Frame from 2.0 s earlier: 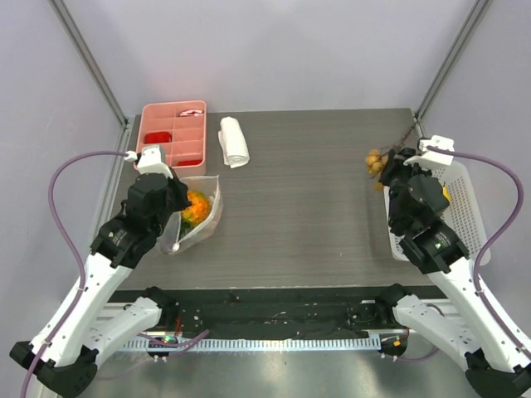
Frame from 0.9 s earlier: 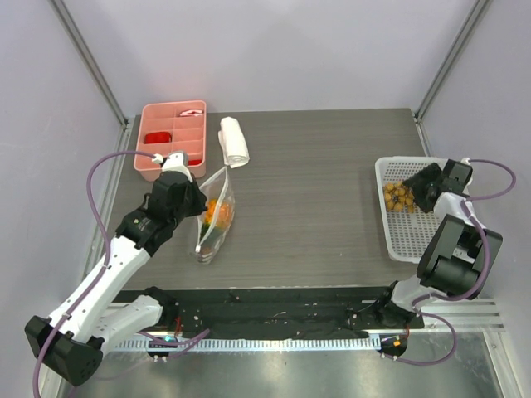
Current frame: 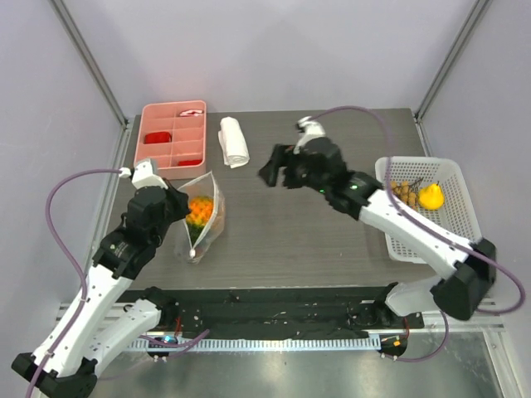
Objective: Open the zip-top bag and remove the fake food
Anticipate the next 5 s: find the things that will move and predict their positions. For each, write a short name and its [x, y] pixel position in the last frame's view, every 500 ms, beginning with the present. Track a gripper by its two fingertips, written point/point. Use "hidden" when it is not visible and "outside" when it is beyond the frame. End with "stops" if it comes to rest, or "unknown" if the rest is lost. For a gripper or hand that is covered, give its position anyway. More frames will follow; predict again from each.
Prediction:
clear dotted zip-top bag: [200, 218] [200, 220] [201, 220] [205, 220] [206, 222] [211, 227] [215, 229] [215, 229] [213, 228] [215, 229] [217, 231]
dark red toy fruit: [192, 253] [190, 255] [194, 255] [198, 255] [199, 253] [206, 253] [208, 255] [206, 253] [208, 252] [209, 252] [213, 252]
robot's left gripper: [187, 194]/[187, 194] [202, 200]/[202, 200] [207, 198]/[207, 198] [201, 196]/[201, 196] [205, 194]/[205, 194] [205, 201]/[205, 201] [206, 219]/[206, 219] [208, 219]/[208, 219] [198, 212]/[215, 203] [188, 246]/[188, 246] [201, 255]/[201, 255]
robot's right gripper: [260, 172]/[283, 171] [216, 209]/[223, 208] [213, 207]/[217, 207] [210, 206]/[210, 206] [203, 233]/[209, 232] [205, 238]/[217, 236] [212, 246]/[224, 241] [216, 249]/[224, 247] [214, 244]/[222, 244] [213, 244]/[222, 243] [210, 252]/[220, 251]

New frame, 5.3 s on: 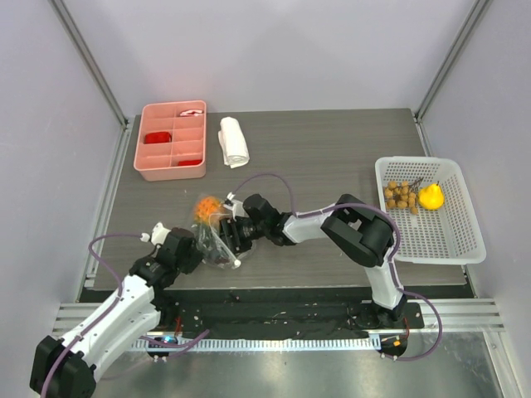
clear dotted zip-top bag: [217, 232] [216, 232] [215, 229] [212, 229] [213, 229] [221, 225] [231, 222] [232, 230] [242, 235] stops
orange toy pineapple: [207, 217] [207, 216] [210, 213] [210, 213] [210, 213] [214, 214] [219, 216] [221, 218] [228, 217] stops
dark red toy fruit: [217, 252] [218, 250] hidden hidden hidden hidden [250, 211] [250, 211] hidden hidden hidden
robot's left gripper: [202, 254]/[202, 254] [204, 254]/[204, 254] [192, 220]/[207, 209] [214, 210]/[232, 205] [226, 205]/[238, 202] [209, 211]/[225, 208] [219, 210]/[240, 204] [227, 196]/[247, 190] [240, 201]/[263, 202] [273, 214]/[297, 227] [272, 215]/[292, 227]
robot's right gripper: [212, 259]/[223, 256] [212, 259]/[219, 255] [218, 247]/[227, 243] [225, 243]/[236, 240] [229, 243]/[240, 240] [238, 230]/[250, 229] [245, 211]/[256, 211] [246, 211]/[258, 211] [356, 164]/[370, 170] [422, 219]/[431, 232] [402, 195]/[425, 217]

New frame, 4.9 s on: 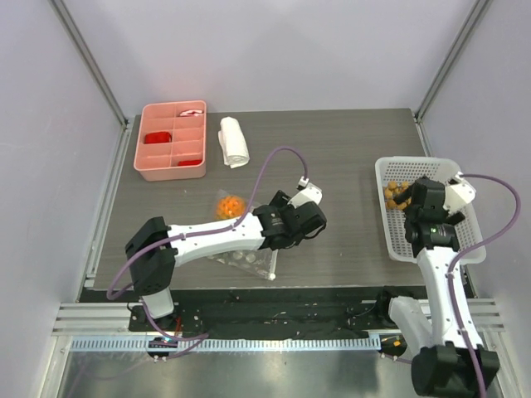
clear dotted zip-top bag: [242, 235] [242, 235] [236, 230] [236, 230] [236, 232] [236, 234] [235, 234] [237, 233] [241, 228] [245, 216] [246, 217]
orange toy pineapple: [228, 217] [228, 217] [228, 216] [228, 216] [222, 221] [217, 226] [216, 227] [220, 225] [226, 218] [230, 206] [231, 206]
robot's left gripper: [272, 215]/[292, 228] [277, 221]/[277, 221] [256, 203]/[256, 203] [256, 206]/[256, 206] [254, 206]/[254, 206] [234, 204]/[247, 205] [194, 244]/[194, 244] [215, 239]/[215, 239] [201, 242]/[215, 232] [203, 245]/[211, 232] [213, 240]/[215, 232]
robot's right gripper: [407, 198]/[430, 222] [318, 210]/[343, 217] [277, 229]/[287, 231] [257, 219]/[262, 220] [237, 218]/[244, 219] [229, 225]/[241, 226] [224, 233]/[240, 232] [223, 241]/[237, 240] [231, 237]/[232, 237] [233, 228]/[234, 228] [231, 227]/[232, 228]

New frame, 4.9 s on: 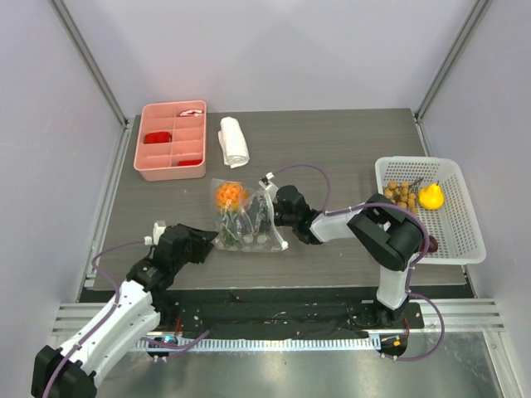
clear dotted zip-top bag: [246, 217] [239, 219] [231, 219] [228, 220] [231, 229] [246, 237] [246, 234] [244, 236] [230, 234] [214, 232] [208, 233]
orange toy pineapple: [231, 206] [233, 209] [242, 212] [259, 220] [271, 240] [277, 238] [276, 235] [275, 236] [278, 239] [303, 224] [361, 195]
robot's left gripper: [212, 242]/[215, 233] [204, 232]/[204, 232] [186, 230]/[186, 230] [176, 225]/[176, 225] [172, 217]/[172, 217] [179, 213]/[191, 204] [211, 203]/[230, 188] [221, 197]/[238, 185] [216, 190]/[216, 190] [175, 199]/[180, 194] [153, 195]/[178, 177]
robot's right gripper: [232, 228]/[233, 228] [234, 232]/[235, 233] [246, 232]/[247, 232] [272, 239]/[273, 239] [287, 256]/[289, 256] [293, 254]/[295, 254] [292, 251]/[294, 250] [292, 251]/[293, 250] [292, 250]/[294, 249] [308, 242]/[309, 242] [366, 204]/[368, 205]

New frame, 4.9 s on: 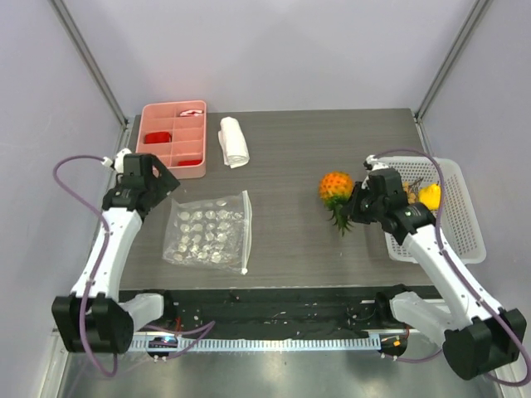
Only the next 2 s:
orange toy pineapple: [337, 197] [437, 191] hidden [423, 223] [423, 223]
robot's left gripper: [150, 203]/[173, 183] [208, 193]/[236, 187] [219, 199]/[245, 195] [237, 210]/[262, 210] [244, 228]/[267, 236]
robot's right gripper: [344, 212]/[346, 212] [419, 213]/[421, 215] [425, 225]/[431, 235] [365, 190]/[394, 206] [281, 228]/[312, 224]

